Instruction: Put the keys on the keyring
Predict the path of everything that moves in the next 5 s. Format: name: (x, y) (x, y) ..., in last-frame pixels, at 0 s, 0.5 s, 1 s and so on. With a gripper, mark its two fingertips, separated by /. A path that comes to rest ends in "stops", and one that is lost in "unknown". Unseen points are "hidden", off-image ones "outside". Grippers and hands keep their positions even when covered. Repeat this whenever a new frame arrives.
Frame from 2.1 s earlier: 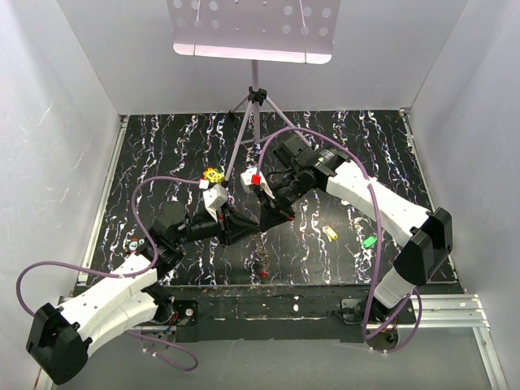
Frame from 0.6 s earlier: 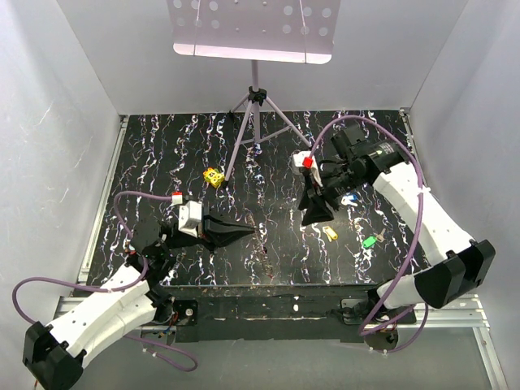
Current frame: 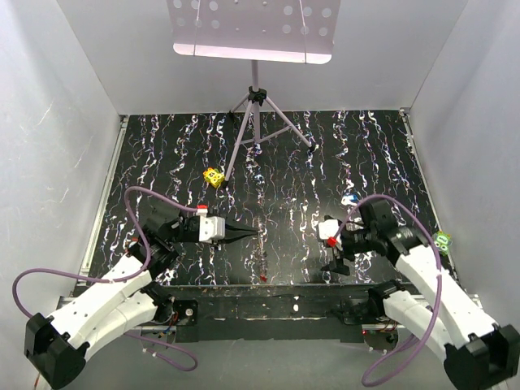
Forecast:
key with red tag: (263, 275) (264, 275) (260, 276) (253, 275) (255, 273) (250, 273) (252, 274) stops
key with black tag: (264, 255) (268, 256) (264, 258) (253, 257) (255, 253) (251, 253) (252, 256) (254, 258) (255, 257) stops
robot's right gripper: (319, 268)/(317, 239) (323, 252)/(325, 227) (323, 245)/(324, 221) (321, 243)/(320, 222) (323, 229)/(329, 219) (321, 228)/(330, 226) (322, 225)/(329, 224) (321, 225)/(327, 224) stops

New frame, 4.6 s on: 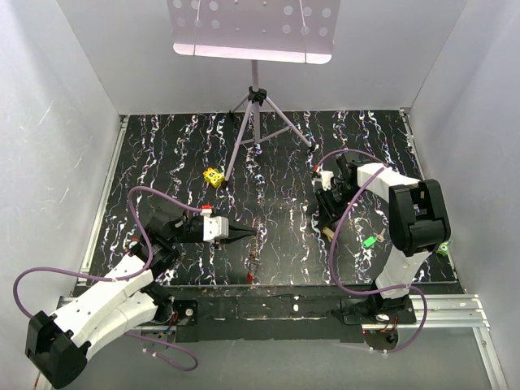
large metal keyring: (257, 236) (259, 236) (259, 236) (259, 236) (258, 236) (263, 227) stops
key with red tag: (250, 275) (255, 277) (253, 276) (251, 275) (251, 275) (259, 268) (264, 268) (269, 267) stops
key with black tag: (252, 258) (260, 258) (258, 258) (255, 259) (257, 258) (265, 248) stops
key with yellow tag: (327, 232) (326, 232) (325, 234) (324, 235) (316, 218) (318, 206) (309, 228) (299, 251) (296, 261) (296, 227) (315, 172)
robot's left gripper: (257, 231)/(257, 232) (257, 231)/(257, 233) (257, 231)/(257, 233) (257, 231)/(257, 233) (257, 231)/(257, 233) (261, 218)/(261, 220) (262, 216)/(262, 218) (267, 221)/(267, 223) stops
robot's right gripper: (320, 227)/(325, 225) (319, 229)/(324, 227) (321, 228)/(323, 227) (322, 228)/(322, 228) (319, 213)/(319, 213) (320, 203)/(320, 203) (308, 237)/(308, 237) (297, 250)/(297, 250) (296, 257)/(296, 257) (291, 203)/(291, 203) (310, 168)/(310, 168)

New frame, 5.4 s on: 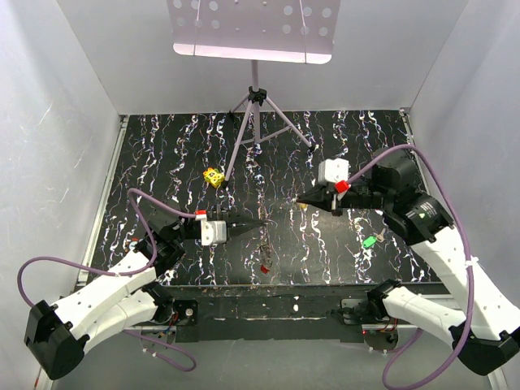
key with red tag: (265, 266) (266, 264) (266, 262) (266, 265) (268, 266) (268, 265) (272, 264) (273, 262) (272, 261) (268, 255) (270, 256)
key with black tag: (262, 249) (262, 246) (262, 246) (262, 248) (264, 250) (265, 250) (264, 251) (262, 248) (262, 246) (259, 239) (261, 240)
key with yellow tag: (301, 204) (288, 216) (282, 217) (282, 220) (280, 226) (278, 225) (274, 220) (272, 216) stops
robot's left gripper: (266, 222)/(266, 224) (266, 220)/(266, 222) (265, 218)/(265, 220) (264, 217)/(264, 219) (264, 218)/(264, 220) (265, 216)/(265, 218) (262, 210)/(263, 212) stops
robot's right gripper: (296, 198)/(296, 198) (282, 212)/(282, 212) (282, 202)/(282, 202) (285, 224)/(285, 224) (276, 220)/(276, 220) (273, 219)/(273, 219) (272, 217)/(272, 217) (271, 211)/(271, 211) stops

